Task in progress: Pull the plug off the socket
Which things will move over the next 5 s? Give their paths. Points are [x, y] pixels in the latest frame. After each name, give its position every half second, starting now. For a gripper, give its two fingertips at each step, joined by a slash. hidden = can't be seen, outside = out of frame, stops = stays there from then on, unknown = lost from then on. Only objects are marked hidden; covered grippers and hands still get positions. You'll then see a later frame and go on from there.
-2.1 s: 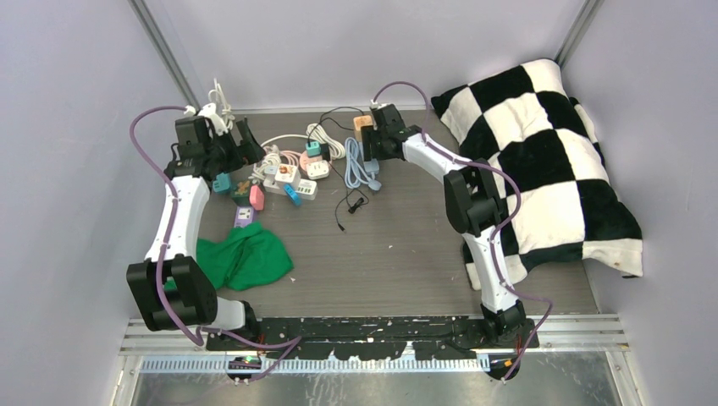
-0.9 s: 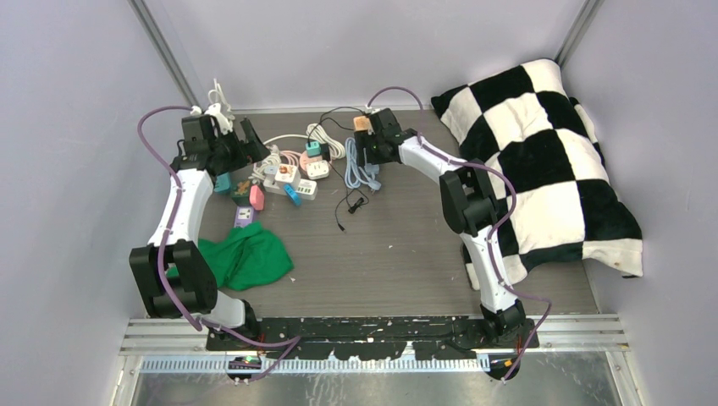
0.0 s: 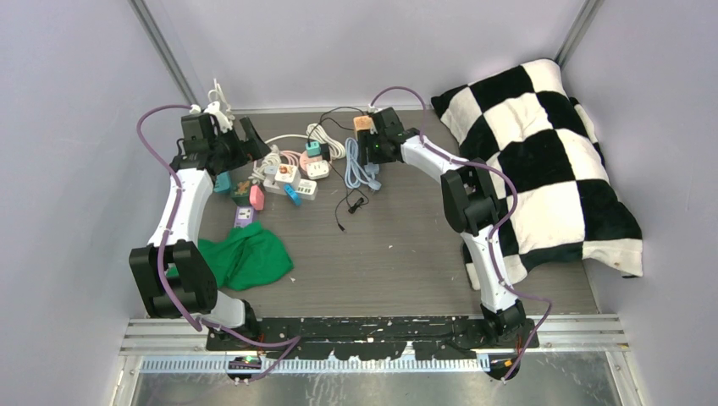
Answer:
orange cube plug: [362, 126] [362, 126] [371, 133] [380, 140] [393, 162] [375, 186] [359, 199] stops
light blue power strip: [368, 150] [368, 150] [379, 157] [390, 164] [408, 185] [393, 206] [378, 219] stops
small green plug: hidden hidden hidden hidden hidden [398, 198] [383, 210] stops
robot's left gripper: [243, 160]/[270, 149] [244, 160]/[272, 149] [249, 152]/[274, 140] [257, 153]/[271, 136] [306, 152]/[326, 153] [337, 170]/[358, 180] [331, 193]/[355, 199] [322, 195]/[348, 201] [316, 196]/[344, 198] [328, 189]/[359, 197] [330, 195]/[361, 200]
robot's right gripper: [359, 163]/[377, 161] [363, 166]/[378, 163] [364, 168]/[379, 164] [382, 176]/[394, 171] [415, 199]/[424, 192] [407, 217]/[411, 207] [391, 230]/[395, 219] [387, 234]/[397, 215] [407, 222]/[418, 201] [396, 211]/[406, 208] [397, 220]/[398, 220]

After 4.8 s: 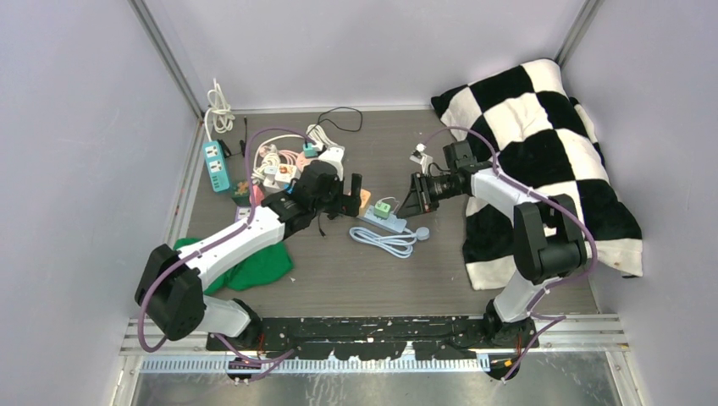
robot's left gripper: [328, 195]/[360, 201] [334, 194]/[364, 197] [339, 198]/[365, 202] [346, 196]/[368, 202] [350, 196]/[368, 201] [349, 196]/[367, 201] [348, 200]/[366, 204] stops

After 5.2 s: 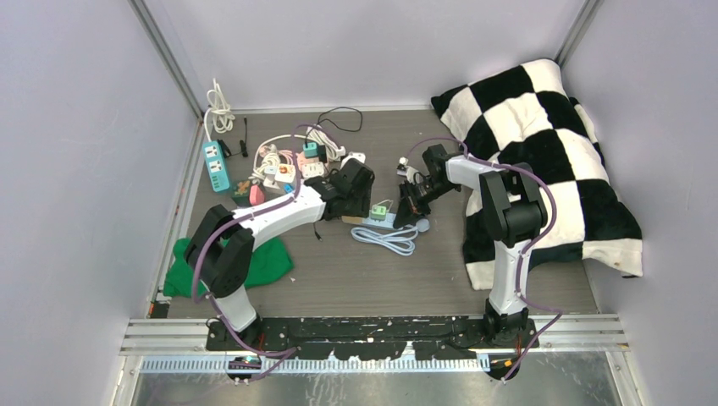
robot's right gripper: [394, 227]/[395, 228] [393, 228]/[395, 228] [394, 231]/[395, 232] [395, 232]/[396, 233] [395, 232]/[396, 233] [393, 228]/[399, 227] [402, 222]/[407, 219] [402, 219]/[408, 205] [399, 235]/[402, 216] stops

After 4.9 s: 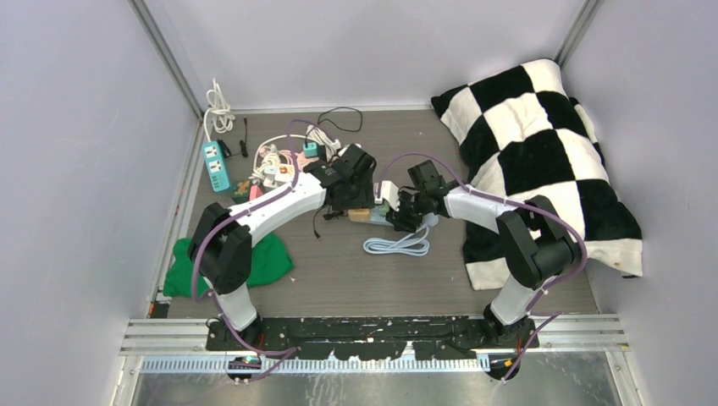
orange cube plug: [359, 213] [359, 216] [363, 210] [364, 216] [364, 228] [363, 229] [363, 229] [364, 229] [367, 233] stops
light blue power strip: [383, 219] [382, 223] [386, 222] [388, 228] [387, 239] [387, 240] [387, 240] [387, 241] [389, 243] stops
small green plug: [386, 211] [386, 214] [388, 213] [390, 217] [389, 226] [389, 227] [389, 227] [390, 227] [391, 230] stops
robot's left gripper: [351, 208]/[370, 206] [351, 214]/[367, 206] [361, 197]/[364, 197] [326, 207]/[350, 224] [348, 211]/[361, 241] [360, 211]/[366, 241] [366, 221]/[368, 247] [368, 226]/[369, 246] [370, 226]/[372, 241] [369, 229]/[373, 246] [367, 230]/[370, 248]
robot's right gripper: [395, 229]/[397, 214] [399, 232]/[401, 218] [401, 232]/[404, 218] [403, 237]/[405, 223] [405, 248]/[404, 234] [404, 247]/[403, 233] [404, 247]/[403, 234] [404, 249]/[403, 235] stops

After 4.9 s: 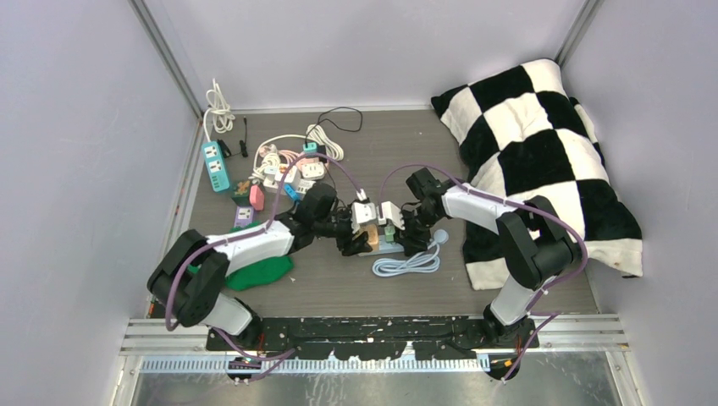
orange cube plug: [368, 237] [367, 238] [367, 239] [365, 237] [363, 236] [362, 232] [356, 229] [335, 208] [313, 179] [309, 181] [301, 170]
robot's left gripper: [369, 230]/[372, 249] [366, 230]/[371, 248] [364, 229]/[369, 246] [363, 229]/[369, 247] [365, 230]/[370, 249] [363, 229]/[369, 248] [358, 222]/[366, 239] [327, 205]/[342, 215] [300, 178]/[318, 180] [293, 178]/[310, 176] [287, 165]/[302, 161]
robot's right gripper: [406, 254]/[404, 240] [404, 252]/[402, 238] [402, 254]/[400, 239] [402, 254]/[400, 240] [404, 255]/[401, 241] [403, 255]/[400, 241] [404, 252]/[403, 238] [398, 253]/[401, 226] [398, 238]/[402, 211] [416, 235]/[421, 211] [422, 231]/[428, 209]

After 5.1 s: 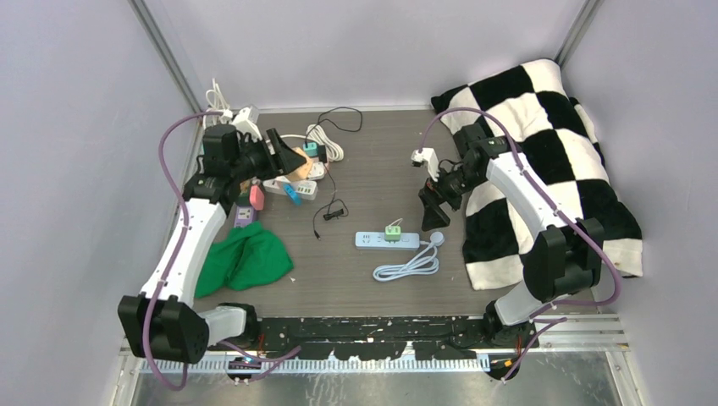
orange cube plug: [298, 166] [353, 146] [416, 138] [435, 141] stops
robot's left gripper: [289, 163]/[304, 159] [347, 146]/[361, 142] [419, 141]/[430, 134] [432, 145]/[441, 136] [420, 146]/[438, 130] [398, 117]/[423, 112] [357, 168]/[382, 183] [328, 203]/[354, 213] [320, 215]/[346, 222] [319, 221]/[345, 226] [316, 225]/[342, 229]
robot's right gripper: [423, 228]/[431, 206] [431, 208]/[443, 193] [450, 184]/[465, 177] [452, 180]/[468, 175] [452, 179]/[468, 175] [450, 176]/[464, 171] [447, 170]/[451, 163] [424, 230]/[417, 207] [420, 248]/[413, 227] [407, 243]/[403, 222] [409, 245]/[406, 225]

